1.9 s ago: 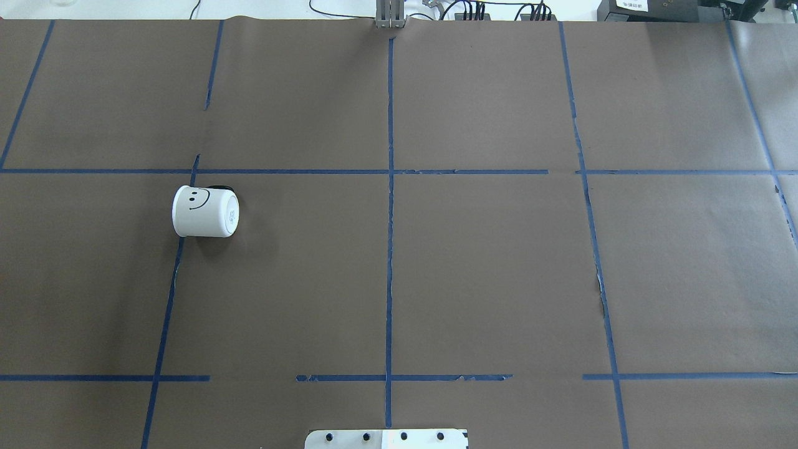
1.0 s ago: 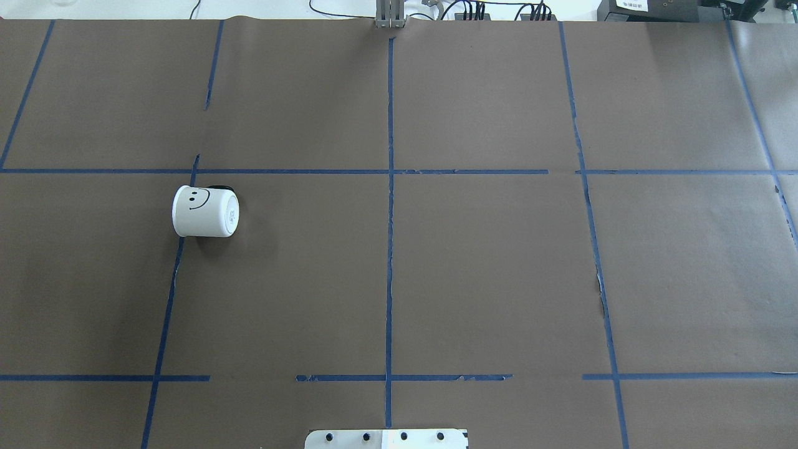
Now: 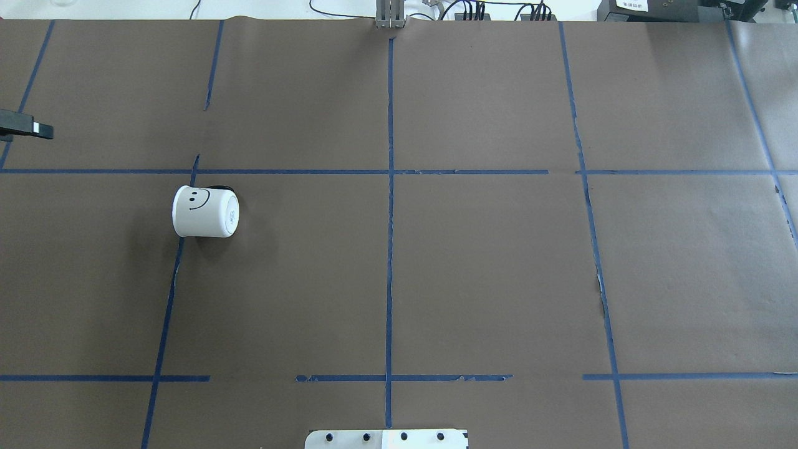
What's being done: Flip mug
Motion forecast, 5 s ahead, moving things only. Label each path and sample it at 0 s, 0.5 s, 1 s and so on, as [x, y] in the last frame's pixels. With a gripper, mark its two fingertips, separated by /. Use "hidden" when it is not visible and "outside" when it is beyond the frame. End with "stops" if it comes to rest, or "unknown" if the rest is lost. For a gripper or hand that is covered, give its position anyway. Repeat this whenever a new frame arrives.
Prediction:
white smiley mug: [206, 212] [206, 212] [206, 212] [206, 212] [206, 212] [206, 212] [206, 213] [213, 213] [242, 209] [280, 192] [325, 171]
robot's left gripper: [31, 139]/[66, 135] [90, 163]/[117, 154] [149, 183]/[171, 167] [178, 193]/[198, 174] [186, 199]/[206, 181] [193, 202]/[210, 186] [199, 202]/[213, 190] [218, 194]/[219, 192] [246, 197]/[248, 195] [287, 169]/[289, 167] [335, 137]/[338, 135]

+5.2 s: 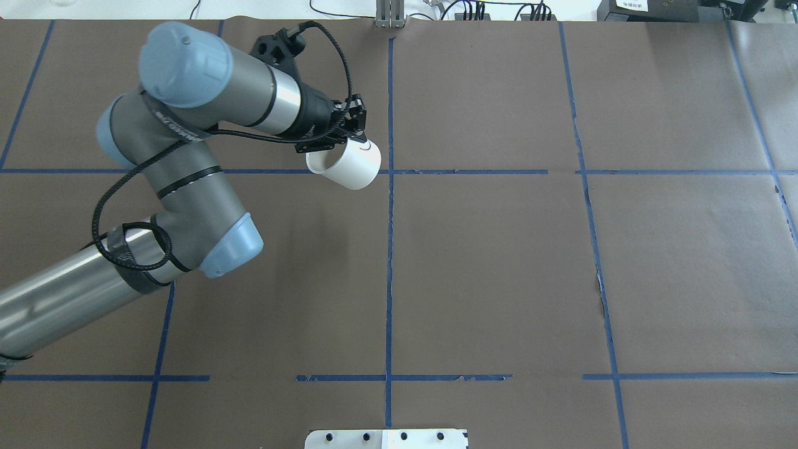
white smiley mug: [344, 162] [378, 181] [393, 191] [398, 191] hidden hidden hidden [389, 211] stops
robot's left gripper: [357, 139]/[360, 137] [401, 164]/[404, 164] [412, 181]/[415, 181] [405, 188]/[409, 188] [404, 193]/[407, 194] [407, 200]/[410, 201] [408, 207]/[411, 208] [393, 204]/[430, 210] [389, 184]/[437, 193] [346, 140]/[398, 154] [266, 128]/[316, 143]

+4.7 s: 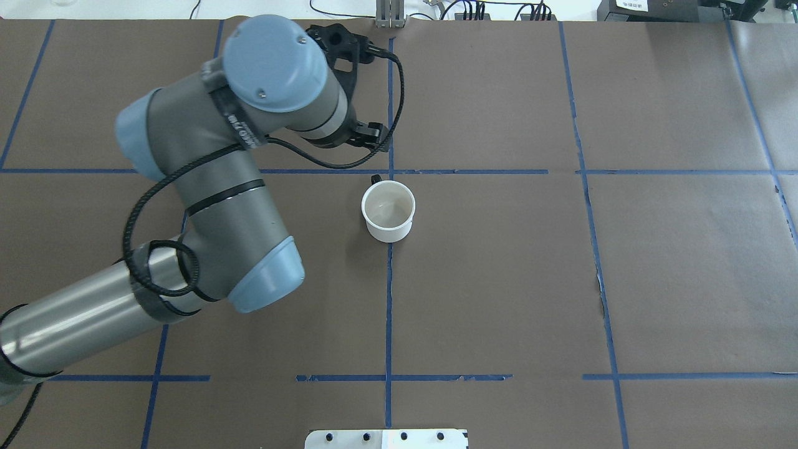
robot's left gripper: [320, 132]/[372, 145] [236, 125]/[283, 142] [114, 100]/[159, 121] outside/[14, 142] outside outside outside outside stops

